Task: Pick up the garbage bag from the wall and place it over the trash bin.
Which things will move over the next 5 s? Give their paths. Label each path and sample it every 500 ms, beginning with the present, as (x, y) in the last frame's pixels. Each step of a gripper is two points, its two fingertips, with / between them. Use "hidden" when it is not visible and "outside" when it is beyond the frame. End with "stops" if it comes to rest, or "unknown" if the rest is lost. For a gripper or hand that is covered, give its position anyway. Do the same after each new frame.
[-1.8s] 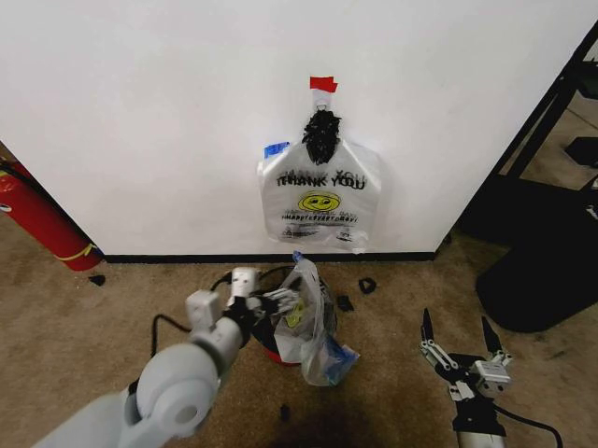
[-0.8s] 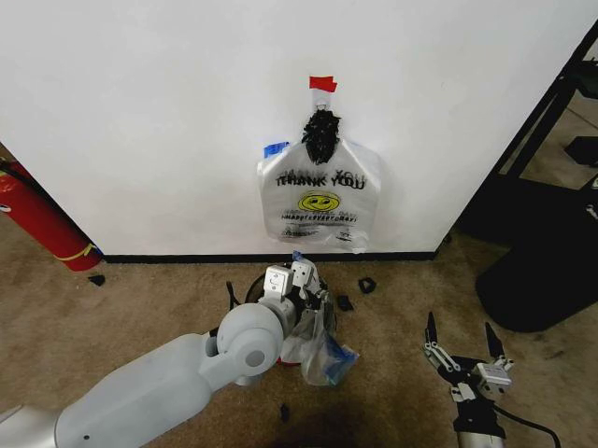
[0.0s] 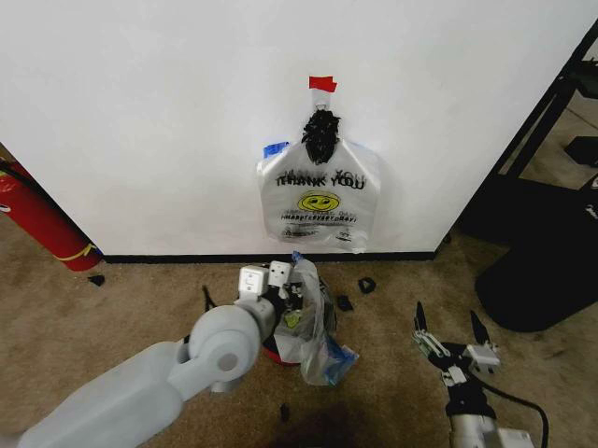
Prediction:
robot's left gripper: (302, 285)/(302, 285) (290, 284)/(293, 285) (303, 292)/(327, 299) (307, 292)/(320, 295) (310, 292)/(310, 292) (284, 291)/(284, 291) (291, 301)/(291, 301) stops
robot's right gripper: (470, 315)/(423, 308) (458, 299)/(413, 294) (464, 311)/(419, 306) (466, 312)/(421, 307) (465, 311)/(421, 305) (438, 296)/(400, 290) (367, 291)/(334, 294) (349, 300)/(315, 301) (341, 308)/(310, 305) (333, 309)/(317, 307) (325, 310)/(325, 310)

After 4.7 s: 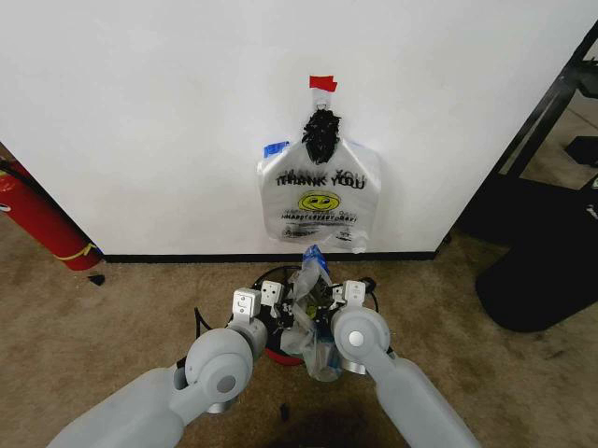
translucent smiley plastic bag: (311, 315) (312, 310) (312, 305) (313, 300) (325, 299) (336, 299) (348, 299) (348, 294) (349, 289) stops
red trash bin with black rim: (294, 315) (304, 312) (313, 308) (322, 304) (333, 301) (344, 297) (354, 294) (355, 290) stops
robot's left gripper: (291, 301)/(291, 301) (288, 299)/(289, 299) (274, 287)/(274, 287) (253, 293)/(253, 293) (247, 310)/(247, 310) (244, 315)/(252, 316) (245, 307)/(278, 312) (304, 317)/(337, 313) (307, 323)/(338, 317) (313, 323)/(331, 319) (324, 321)/(325, 321)
robot's right gripper: (329, 311)/(322, 309) (325, 308)/(325, 308) (344, 300)/(344, 300) (357, 304)/(357, 304) (361, 303)/(361, 303) (367, 300)/(367, 300) (393, 301)/(393, 301) (394, 302)/(394, 302) (392, 301)/(391, 301) stops

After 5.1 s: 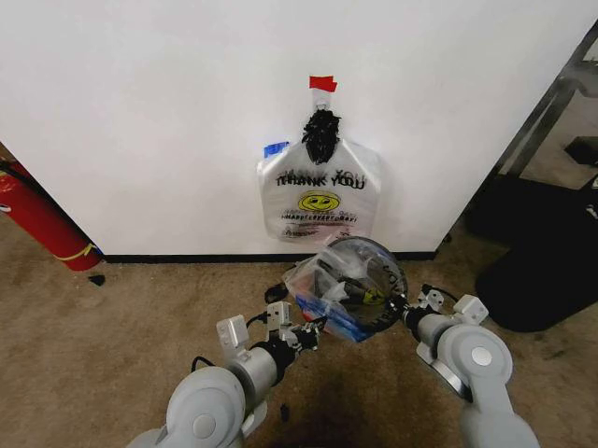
translucent smiley plastic bag: (347, 289) (346, 287) (344, 284) (345, 284) (348, 285) (348, 282) (344, 289) (337, 302) (333, 301) stops
red trash bin with black rim: (353, 287) (352, 284) (350, 282) (351, 282) (354, 282) (355, 280) (349, 286) (340, 297) (337, 297) (335, 297) (332, 300)
robot's left gripper: (325, 319)/(325, 319) (316, 324)/(317, 324) (316, 329)/(316, 329) (317, 332)/(317, 332) (292, 341)/(309, 339) (263, 304)/(300, 302) (269, 265)/(304, 262) (286, 245)/(310, 241) (291, 250)/(310, 250) (303, 250)/(311, 250) (308, 246)/(309, 246)
robot's right gripper: (388, 300)/(388, 300) (390, 298)/(390, 298) (388, 295)/(387, 295) (388, 295)/(388, 295) (397, 297)/(397, 297) (398, 283)/(397, 283) (383, 259)/(383, 259) (375, 267)/(375, 267) (374, 265)/(373, 265) (371, 268)/(371, 268) (369, 269)/(369, 270)

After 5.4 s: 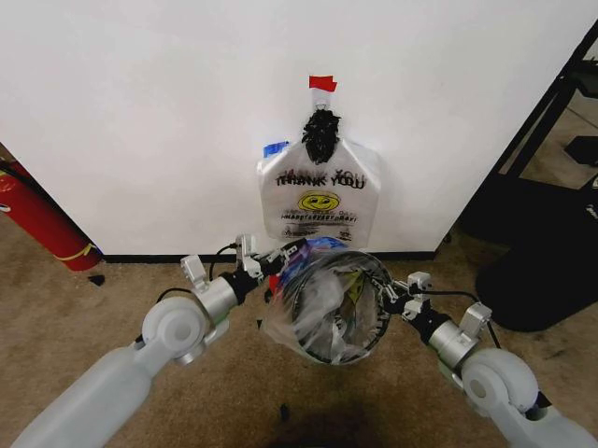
red trash bin with black rim: (331, 301) (326, 305) (321, 307) (324, 304) (333, 301) (333, 297) (326, 296) (323, 297) (320, 299) stops
robot's left gripper: (303, 241)/(303, 241) (292, 235)/(292, 235) (288, 240)/(291, 240) (262, 242)/(279, 244) (237, 250)/(263, 250) (264, 276)/(272, 278) (298, 294)/(298, 294) (302, 301)/(302, 301) (312, 310)/(312, 310) (320, 304)/(320, 304) (327, 296)/(327, 296)
robot's right gripper: (367, 271)/(367, 271) (362, 273)/(362, 273) (357, 274)/(357, 274) (358, 277)/(358, 277) (371, 283)/(371, 283) (376, 285)/(376, 285) (370, 286)/(369, 286) (363, 283)/(363, 283) (361, 285)/(361, 285) stops

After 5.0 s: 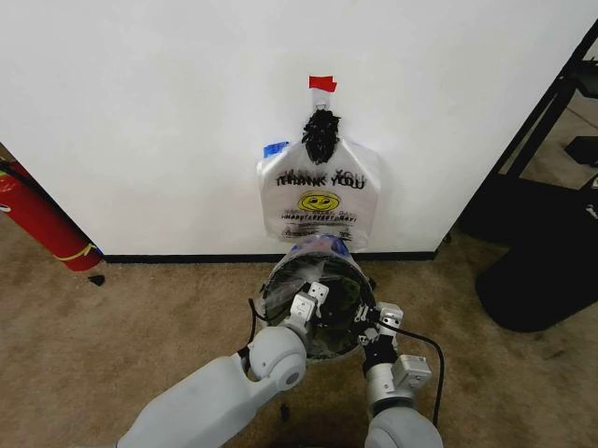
robot's left gripper: (327, 296)/(327, 296) (324, 293)/(324, 294) (321, 293)/(321, 293) (325, 291)/(325, 291) (328, 290)/(328, 290) (340, 280)/(340, 280) (330, 279)/(331, 279) (330, 283)/(330, 283) (326, 286)/(326, 286) (327, 287)/(327, 287) (339, 297)/(339, 297)
robot's right gripper: (363, 288)/(362, 288) (362, 292)/(361, 292) (360, 295)/(360, 295) (376, 292)/(376, 292) (373, 298)/(373, 297) (368, 303)/(368, 303) (365, 301)/(365, 300) (361, 301)/(361, 301) (355, 303)/(354, 303) (359, 301)/(359, 301) (362, 303)/(362, 303)

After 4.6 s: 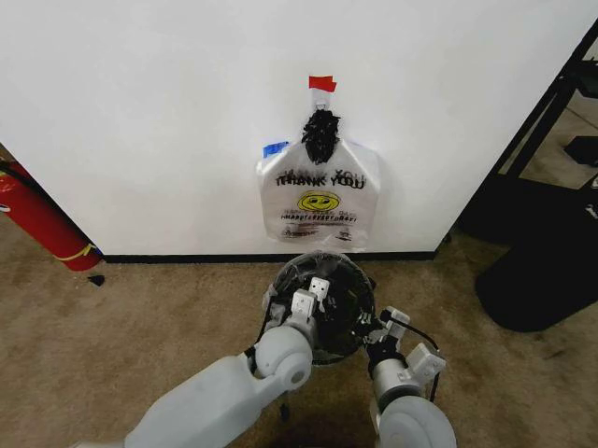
translucent smiley plastic bag: (320, 308) (325, 307) (329, 305) (334, 304) (337, 304) (334, 303) (332, 301) (330, 300) (330, 302) (339, 312) (326, 310)
red trash bin with black rim: (323, 307) (328, 305) (333, 303) (339, 302) (342, 302) (339, 301) (337, 299) (336, 298) (338, 300) (345, 311) (332, 310)
robot's left gripper: (329, 289)/(330, 289) (340, 295)/(340, 295) (314, 265)/(333, 273) (254, 271)/(296, 289) (269, 284)/(310, 304) (250, 278)/(289, 293) (245, 273)/(284, 286) (241, 273)/(279, 283) (227, 269)/(264, 277) (214, 290)/(253, 295) (176, 293)/(222, 287)
robot's right gripper: (360, 302)/(360, 302) (363, 303)/(363, 303) (373, 302)/(373, 302) (379, 303)/(379, 303) (379, 304)/(379, 304) (377, 303)/(377, 302) (375, 301)/(375, 301) (374, 296)/(374, 296) (379, 301)/(379, 300) (387, 320)/(387, 320) (367, 318)/(367, 318)

